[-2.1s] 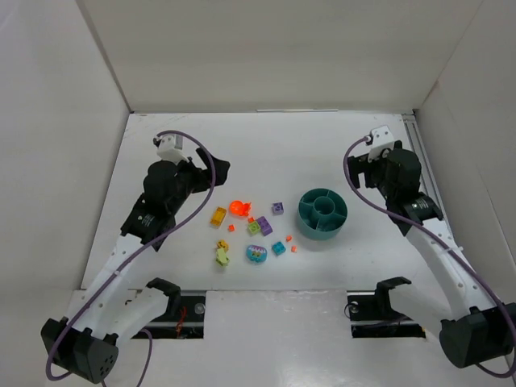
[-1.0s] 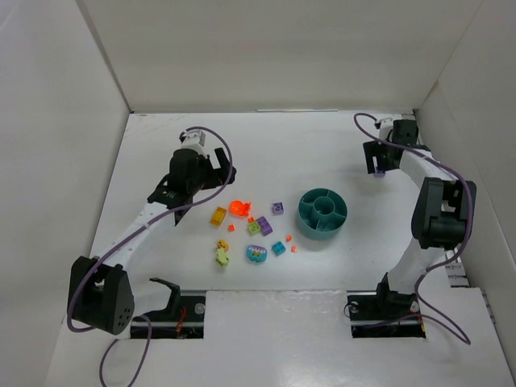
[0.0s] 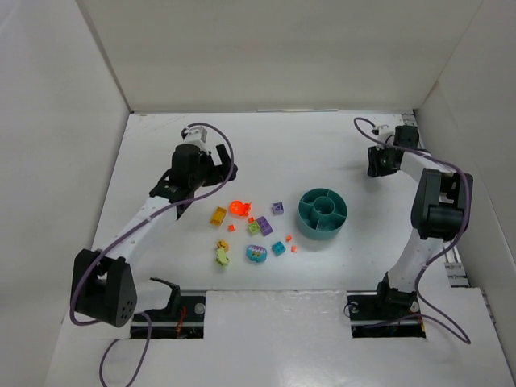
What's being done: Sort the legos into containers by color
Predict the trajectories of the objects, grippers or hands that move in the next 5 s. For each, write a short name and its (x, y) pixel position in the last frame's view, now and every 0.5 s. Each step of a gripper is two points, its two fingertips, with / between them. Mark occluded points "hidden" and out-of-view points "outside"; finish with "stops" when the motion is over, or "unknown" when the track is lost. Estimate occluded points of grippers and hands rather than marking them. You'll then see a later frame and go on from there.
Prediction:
robot's left gripper: (210, 171)/(236, 167) (212, 183)/(237, 178) (214, 189)/(238, 183) (214, 189)/(238, 183) (214, 190)/(239, 184) (241, 203)/(267, 203) (266, 198)/(287, 199) (268, 204)/(285, 203) (274, 206)/(282, 205) (278, 189)/(287, 188) (335, 178)/(343, 183)
robot's right gripper: (369, 173)/(376, 171) (349, 171)/(357, 167) (340, 194)/(348, 190) (334, 201)/(341, 196) (332, 203)/(342, 196) (356, 189)/(374, 181) (372, 191)/(391, 185) (372, 193)/(392, 188) (373, 193)/(393, 188) (374, 191)/(394, 187) (387, 190)/(414, 188)

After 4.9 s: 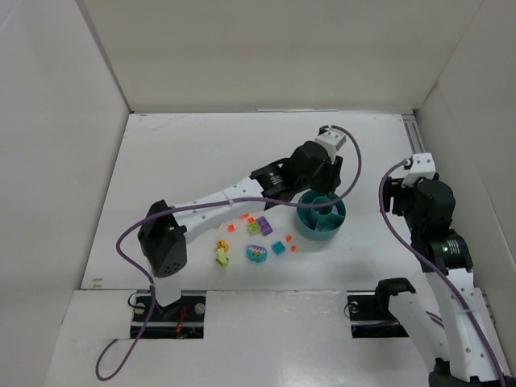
long purple brick: (264, 226) (264, 226) (264, 226) (264, 226) (264, 226) (264, 226) hidden hidden hidden hidden (331, 174)
robot's left gripper: (330, 176)/(338, 180) (339, 195)/(345, 200) (338, 197)/(346, 206) (330, 185)/(350, 206) (235, 162)/(263, 159) (213, 201)/(240, 192) (203, 205)/(229, 194) (202, 205)/(228, 194) (200, 202)/(226, 191) (200, 202)/(226, 192) (205, 202)/(230, 192)
robot's right gripper: (385, 190)/(412, 187) (388, 190)/(416, 189) (387, 191)/(415, 190) (387, 191)/(415, 190) (328, 200)/(345, 183) (273, 228)/(281, 208) (263, 234)/(273, 215) (261, 236)/(271, 219) (263, 225)/(270, 215) (262, 211)/(267, 203) (331, 181)/(339, 176)

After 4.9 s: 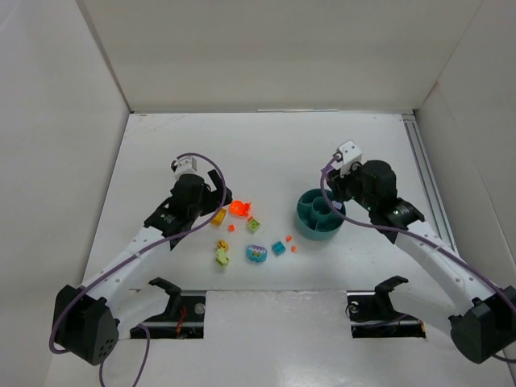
long purple brick: (330, 172) (340, 191) (336, 197) (337, 202) stops
robot's left gripper: (204, 202)/(230, 192) (209, 204)/(234, 195) (210, 203)/(236, 193) (211, 204)/(237, 195) (212, 204)/(238, 196) (215, 205)/(241, 196) (218, 201)/(243, 193) (227, 208)/(253, 202) (233, 247)/(259, 237) (242, 262)/(265, 243) (248, 262)/(265, 239)
robot's right gripper: (327, 181)/(336, 175) (340, 196)/(348, 192) (334, 200)/(341, 195) (332, 201)/(342, 194) (332, 200)/(338, 195) (327, 198)/(336, 192) (329, 193)/(342, 183) (337, 186)/(360, 170) (336, 195)/(362, 178) (344, 194)/(372, 181) (347, 198)/(375, 186)

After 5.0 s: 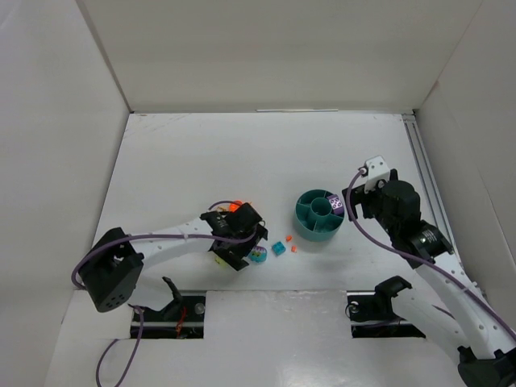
teal oval printed brick: (256, 253) (256, 253) (263, 249) hidden hidden hidden hidden hidden (318, 212) hidden (318, 212)
robot's left gripper: (248, 262)/(265, 239) (248, 259)/(262, 240) (254, 252)/(262, 242) (263, 237)/(271, 229) (279, 207)/(291, 204) (305, 186)/(317, 186) (315, 192)/(326, 194) (315, 196)/(328, 199) (305, 194)/(334, 199) (231, 192)/(259, 180) (215, 220)/(240, 206)
robot's right gripper: (347, 198)/(375, 186) (348, 198)/(376, 186) (349, 197)/(378, 187) (351, 197)/(381, 187) (357, 195)/(387, 187) (363, 195)/(395, 189) (364, 195)/(396, 190) (364, 195)/(396, 190) (364, 196)/(396, 191) (308, 220)/(327, 197) (276, 262)/(291, 239)

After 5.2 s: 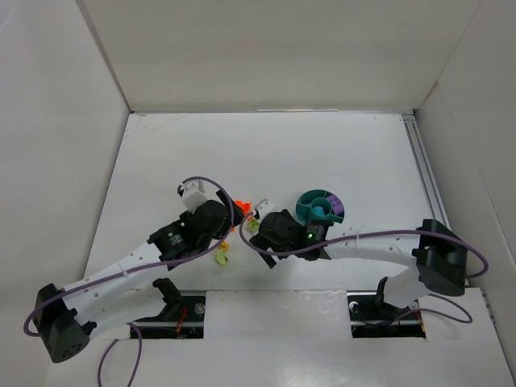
robot's left gripper: (216, 223)/(241, 209) (213, 225)/(238, 211) (214, 227)/(239, 213) (214, 228)/(239, 214) (217, 226)/(243, 214) (219, 218)/(246, 206) (216, 217)/(242, 204) (204, 222)/(230, 210) (205, 219)/(230, 212) (210, 220)/(226, 217) (216, 217)/(224, 215)
robot's right gripper: (266, 255)/(285, 237) (268, 248)/(288, 237) (273, 250)/(285, 243) (271, 240)/(278, 235) (300, 203)/(310, 198) (315, 202)/(325, 197) (312, 204)/(330, 195) (315, 201)/(336, 188) (319, 201)/(339, 188) (324, 199)/(345, 188) (328, 201)/(348, 190)

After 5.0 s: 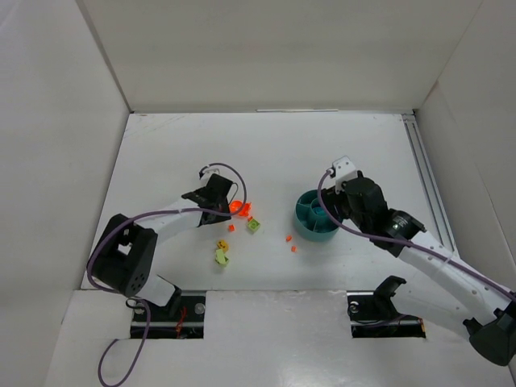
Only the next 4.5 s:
long yellow brick: hidden (269, 180) (293, 179) (317, 182) (321, 186) hidden hidden hidden hidden hidden
robot's left gripper: (216, 217)/(224, 215) (228, 201)/(237, 200) (293, 179)/(301, 181) (312, 190)/(320, 193) (311, 190)/(319, 193) (309, 190)/(317, 194) (306, 189)/(319, 195) (249, 182)/(277, 182) (214, 237)/(241, 227) (212, 251)/(234, 242)
robot's right gripper: (328, 201)/(348, 190) (332, 200)/(353, 190) (345, 198)/(368, 189) (346, 199)/(368, 190) (346, 199)/(368, 190) (346, 198)/(369, 190) (346, 198)/(369, 190) (319, 203)/(340, 185) (297, 209)/(313, 189) (304, 208)/(322, 188)

